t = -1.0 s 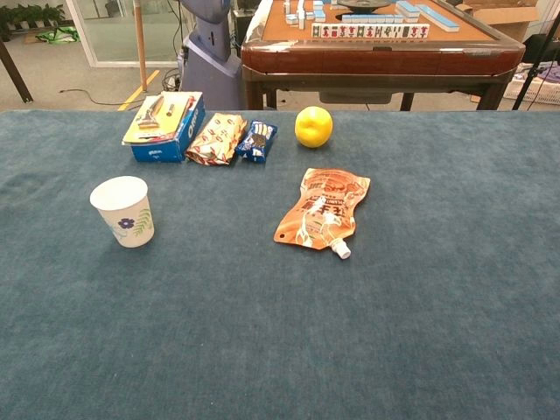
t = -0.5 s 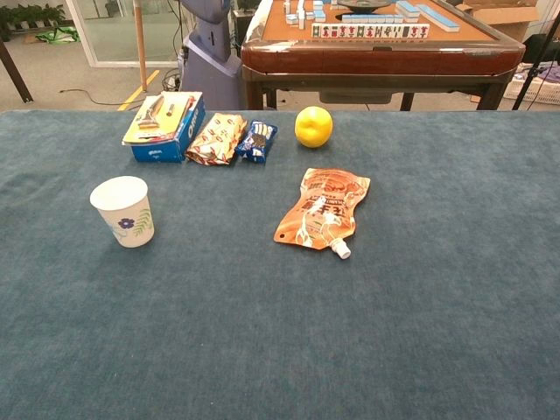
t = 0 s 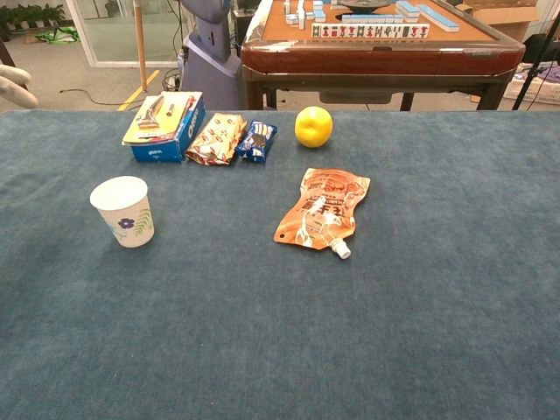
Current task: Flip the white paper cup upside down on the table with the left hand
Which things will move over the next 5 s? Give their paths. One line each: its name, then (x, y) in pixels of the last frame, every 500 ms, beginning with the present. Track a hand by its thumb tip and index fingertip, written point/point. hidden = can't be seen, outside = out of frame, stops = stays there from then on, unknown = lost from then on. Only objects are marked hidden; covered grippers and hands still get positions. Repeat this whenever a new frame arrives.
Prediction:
white floral paper cup: (124, 211) (124, 211) (124, 211) (123, 212) (144, 203) (151, 205) (123, 213) stops
five-fingered robot hand: (0, 162)/(36, 105) (91, 199)/(134, 144) (106, 212)/(142, 166) (113, 218)/(141, 182) (134, 208)/(153, 174) (138, 207)/(153, 178) (114, 220)/(140, 171) (103, 218)/(142, 172) (121, 223)/(159, 183) (130, 230)/(163, 196) (130, 233)/(155, 206)

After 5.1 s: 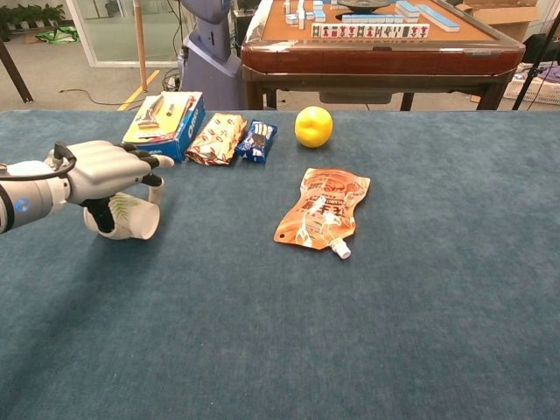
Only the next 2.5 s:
white floral paper cup: (120, 214) (125, 201) (142, 201) (136, 207) (127, 212) (125, 213)
five-fingered robot hand: (130, 234)/(153, 207) (137, 216)/(157, 186) (153, 202)/(167, 173) (140, 209)/(155, 176) (115, 208)/(140, 153) (93, 185)/(123, 127)

